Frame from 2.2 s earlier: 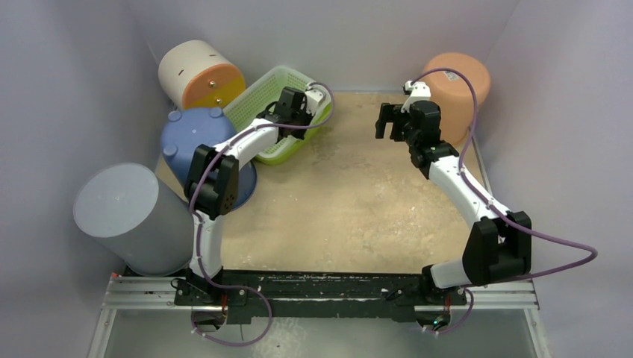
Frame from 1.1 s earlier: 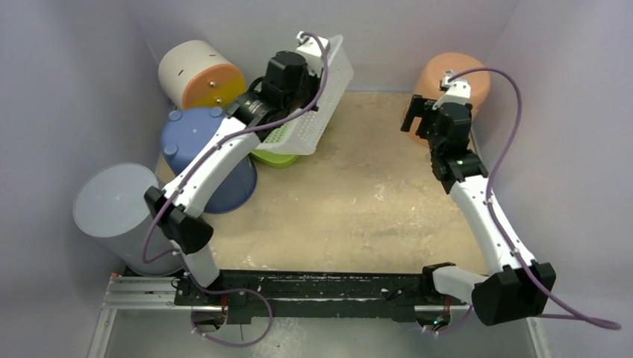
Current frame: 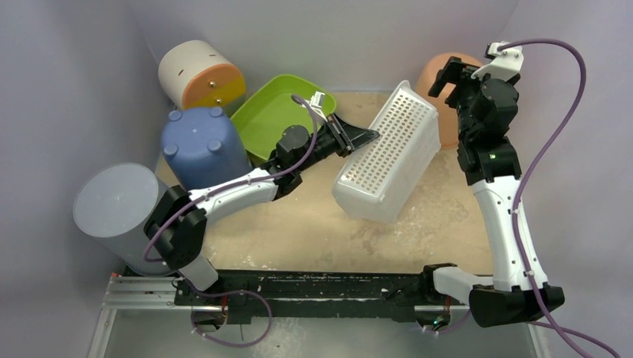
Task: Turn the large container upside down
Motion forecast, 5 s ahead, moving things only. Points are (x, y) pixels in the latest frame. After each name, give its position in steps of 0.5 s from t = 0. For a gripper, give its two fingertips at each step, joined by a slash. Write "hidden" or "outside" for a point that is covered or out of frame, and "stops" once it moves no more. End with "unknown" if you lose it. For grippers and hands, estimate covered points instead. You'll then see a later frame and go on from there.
white perforated basket: (388, 152) (395, 164) (395, 181) (389, 190) (390, 199) (394, 210) (412, 213) (427, 215) stops
robot's left gripper: (376, 133)/(377, 132) (382, 143)/(382, 141) (376, 157)/(376, 155) (365, 164)/(366, 162) (354, 179)/(356, 177) (355, 180)/(360, 178) (382, 189)/(395, 190) (347, 166)/(364, 172) (306, 132)/(324, 142) (299, 140)/(315, 149) (304, 150)/(305, 151)
robot's right gripper: (442, 71)/(480, 79) (439, 76)/(476, 85) (432, 83)/(467, 91) (425, 88)/(458, 94) (425, 86)/(458, 93) (422, 88)/(456, 94) (426, 90)/(458, 98) (425, 98)/(456, 106) (419, 101)/(450, 107) stops

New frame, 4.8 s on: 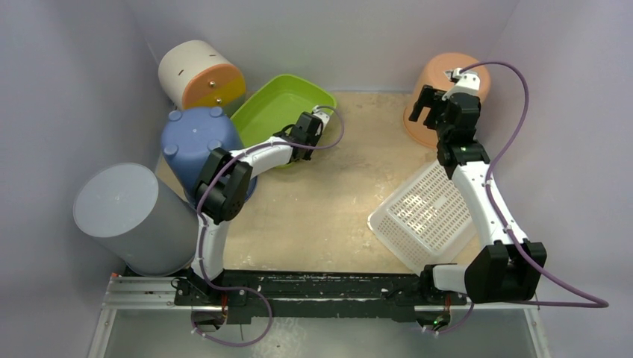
green plastic tub: (283, 119) (294, 128) (332, 112) (351, 124) (365, 127) (361, 127) (360, 125) (364, 126) (370, 132) stops
orange bucket: (445, 101) (445, 101) (445, 101) (445, 101) (445, 101) (445, 101) (445, 101) (449, 100) (461, 97) stops
robot's left gripper: (301, 149)/(306, 151) (320, 155)/(322, 156) (354, 134)/(356, 135) (367, 123)/(367, 123) (354, 123)/(353, 122) (342, 127)/(341, 125) (340, 122)/(340, 119) (326, 146)/(329, 142) (323, 150)/(329, 146) (292, 149)/(309, 147) (285, 133)/(306, 135)
robot's right gripper: (417, 104)/(448, 110) (420, 105)/(451, 112) (433, 102)/(466, 112) (435, 102)/(468, 111) (434, 102)/(467, 111) (432, 103)/(465, 112) (430, 103)/(462, 112) (429, 103)/(462, 111) (427, 104)/(459, 113) (406, 116)/(436, 120) (373, 128)/(402, 125)

